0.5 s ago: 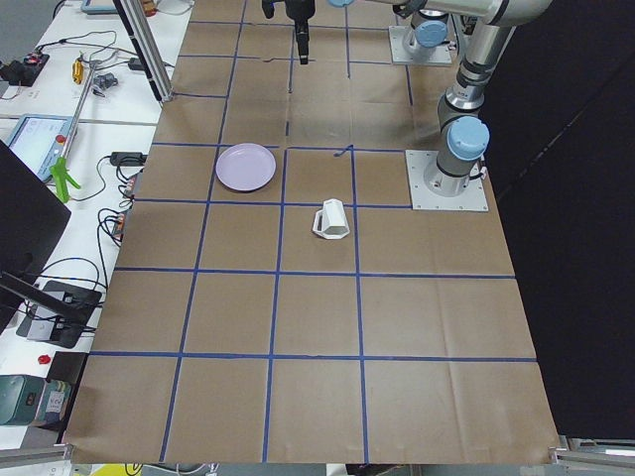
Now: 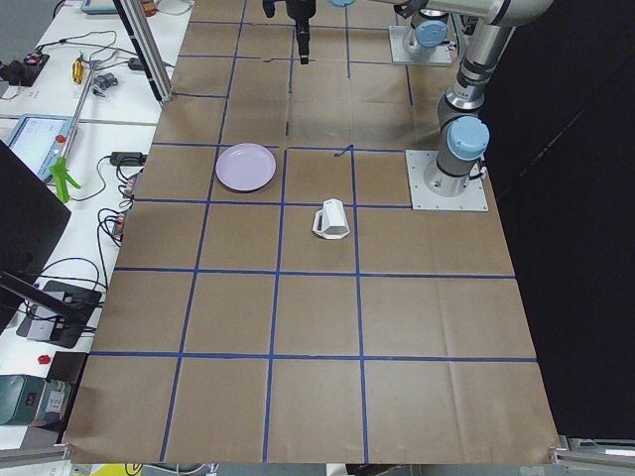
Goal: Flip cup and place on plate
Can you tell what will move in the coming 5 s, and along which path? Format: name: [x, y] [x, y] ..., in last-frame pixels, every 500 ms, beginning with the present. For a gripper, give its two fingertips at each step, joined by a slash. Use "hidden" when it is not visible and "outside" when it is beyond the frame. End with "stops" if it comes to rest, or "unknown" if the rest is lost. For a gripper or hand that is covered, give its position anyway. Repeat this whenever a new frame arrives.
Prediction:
white faceted cup: [332, 219] [332, 219] [332, 219] [332, 219] [332, 219] [332, 219] [332, 219] [332, 219] [331, 218] [330, 214] [330, 206]
black two-finger gripper: [304, 64]/[304, 58] [311, 93]/[311, 85] [318, 121]/[318, 112] [330, 163]/[330, 153] [332, 211]/[332, 202] [334, 227]/[334, 223] [337, 221]/[336, 225] [339, 215]/[338, 225] [335, 212]/[334, 220] [332, 207]/[332, 214] [331, 200]/[330, 207]

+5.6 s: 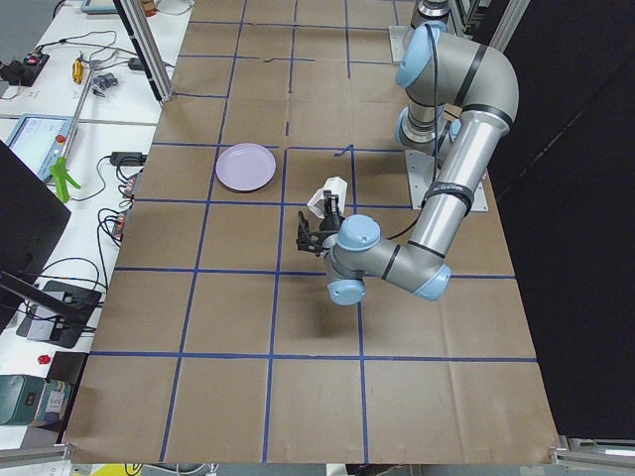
white faceted cup: [329, 197] [303, 168] [275, 143] [243, 129] [228, 136] [238, 148] [240, 151] [242, 154] stops
black two-finger gripper: [328, 192]/[328, 198] [300, 165]/[300, 165] [272, 140]/[272, 136] [242, 119]/[243, 116] [228, 124]/[230, 121] [237, 137]/[239, 134] [236, 141]/[240, 137] [235, 146]/[240, 139] [247, 133]/[250, 126] [268, 105]/[269, 98] [282, 87]/[282, 80]

